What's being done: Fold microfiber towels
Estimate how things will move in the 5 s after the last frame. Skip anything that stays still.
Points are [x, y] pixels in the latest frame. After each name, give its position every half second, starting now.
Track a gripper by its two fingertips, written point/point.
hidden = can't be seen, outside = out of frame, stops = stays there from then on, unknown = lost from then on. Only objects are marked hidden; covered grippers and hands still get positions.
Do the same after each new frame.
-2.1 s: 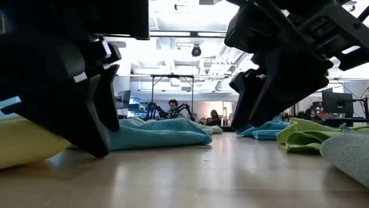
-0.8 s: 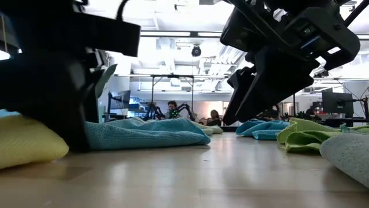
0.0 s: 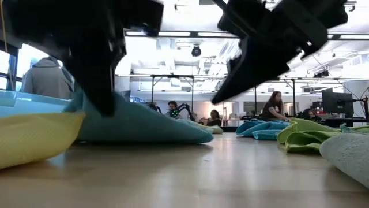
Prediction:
teal microfiber towel: [133, 120] [148, 81] [163, 57] [178, 34] [180, 21] [170, 23] [168, 26] [166, 26] [172, 30] [194, 41] [206, 49]
robot's left gripper: [111, 113]/[111, 113] [131, 34]/[131, 34] [141, 5]/[141, 5] outside outside outside outside outside outside outside [170, 2]/[170, 2]
robot's right gripper: [218, 98]/[212, 102] [209, 19]/[206, 30] outside/[197, 17] [199, 13]/[197, 30] [232, 50]/[225, 62] outside outside/[194, 8] [181, 13]/[185, 33] [189, 20]/[189, 21] [225, 12]/[225, 12] [237, 20]/[237, 20]

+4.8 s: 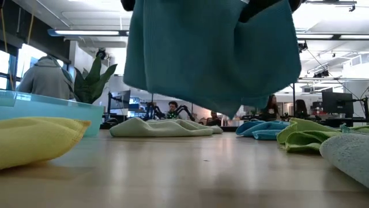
teal microfiber towel: [209, 49] [201, 47] [203, 52] [215, 69] [221, 62] [226, 39] [224, 34] [214, 33] [203, 32] [194, 28] [184, 25]
translucent blue plastic bin: [40, 117] [40, 117] [40, 117] [40, 117] [40, 117] [41, 117] [53, 117] [61, 118] stops
robot's left gripper: [170, 0]/[170, 0] [170, 5]/outside [173, 7]/[174, 3] [162, 15]/[164, 2] [101, 50]/[102, 50] [58, 96]/[59, 97] [93, 106]/[93, 106] [136, 29]/[136, 29] outside outside [183, 4]/outside
robot's right gripper: [242, 23]/[242, 23] [231, 21]/[231, 21] [231, 23]/[231, 23] [231, 31]/[231, 31] [232, 26]/[232, 26] outside outside outside [213, 7]/[213, 7] [207, 8]/[207, 8] [193, 2]/[193, 2]

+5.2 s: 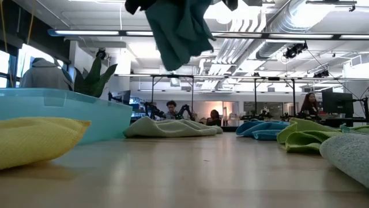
teal microfiber towel: [180, 24] [182, 28] [184, 39] [132, 36] [130, 38] [110, 64] [89, 66] [119, 51] [87, 87] [107, 75] [84, 90]
robot's left gripper: [177, 15]/[186, 6] [179, 19]/[184, 13] [169, 22]/[169, 22] outside [130, 15]/[130, 15] [139, 28]/[139, 28] [90, 40]/[90, 40] [106, 42]/[106, 42] [96, 70]/[96, 70] [100, 62]/[100, 62] [33, 99]/[33, 99]
robot's right gripper: outside outside outside/[206, 2] outside outside outside outside outside outside outside outside

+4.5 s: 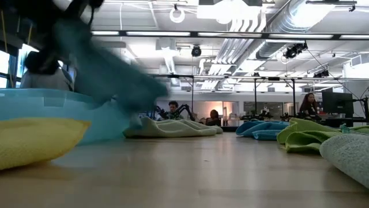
teal microfiber towel: [107, 75] [84, 90] [61, 105] [37, 120] [35, 122] [35, 127] [35, 128] [37, 130] stops
translucent blue plastic bin: [61, 118] [55, 118] [50, 118] [45, 118] stops
robot's left gripper: [100, 62]/[100, 62] [33, 99]/[33, 99] outside outside outside/[9, 98] [0, 87]/[9, 86] [7, 114]/[11, 114] [46, 115]/[46, 115] [86, 96]/[86, 96] [161, 28]/[161, 28] outside
robot's right gripper: outside outside outside outside outside outside outside outside outside outside [234, 23]/[234, 37]

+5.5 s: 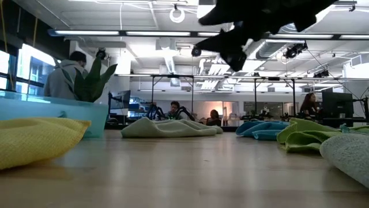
yellow microfiber towel: [35, 141] [35, 141] [35, 141] [35, 141] [37, 136] [65, 116] [214, 98] [211, 90] [230, 89] [241, 87] [270, 90]
robot's right gripper: [199, 23]/[197, 46] [135, 37]/[138, 62] [79, 81]/[86, 102] [64, 119]/[74, 135] [61, 118]/[62, 120] [136, 65]/[136, 65] outside outside outside outside outside

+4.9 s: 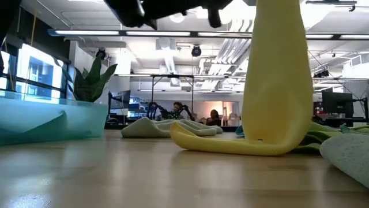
yellow microfiber towel: [270, 90] [271, 90] [265, 88] [257, 87] [254, 88] [251, 90] [279, 84] [273, 84] [252, 82] [202, 77] [181, 71]
robot's left gripper: outside outside outside outside outside outside [237, 23]/[235, 18] [217, 65]/[216, 61] [193, 47]/[193, 47] outside outside

